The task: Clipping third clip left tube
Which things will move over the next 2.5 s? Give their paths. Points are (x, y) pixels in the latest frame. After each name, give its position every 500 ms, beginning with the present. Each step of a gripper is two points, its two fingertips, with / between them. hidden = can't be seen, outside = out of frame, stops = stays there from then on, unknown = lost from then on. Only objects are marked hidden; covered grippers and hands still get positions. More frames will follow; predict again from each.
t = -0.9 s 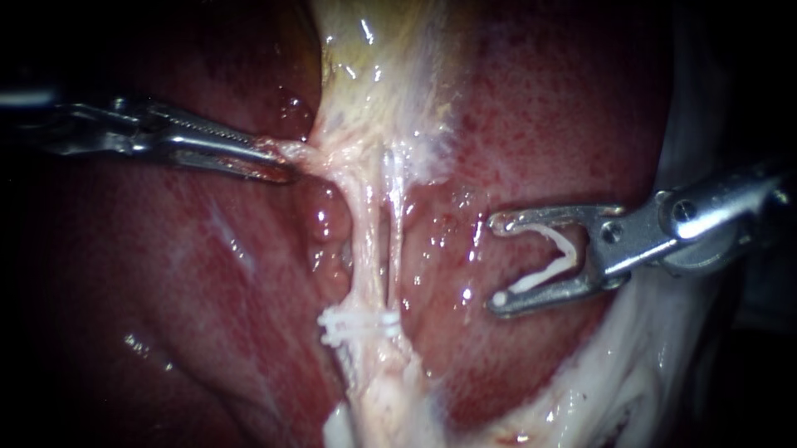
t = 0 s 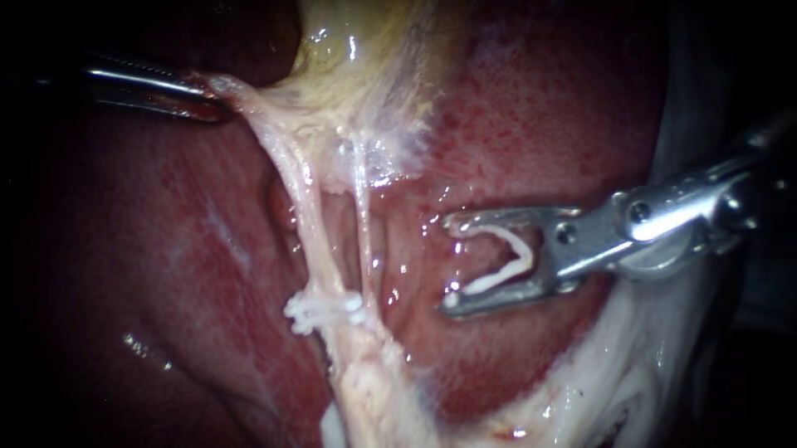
white surgical clip: (492, 265) (420, 270) (371, 272) (331, 280) (307, 256) (299, 249)
right gripper: (446, 225)/(445, 309) (380, 238)/(371, 308) (334, 246)/(323, 306) (290, 258)/(281, 313) (265, 236)/(255, 289) (254, 242)/(247, 270)

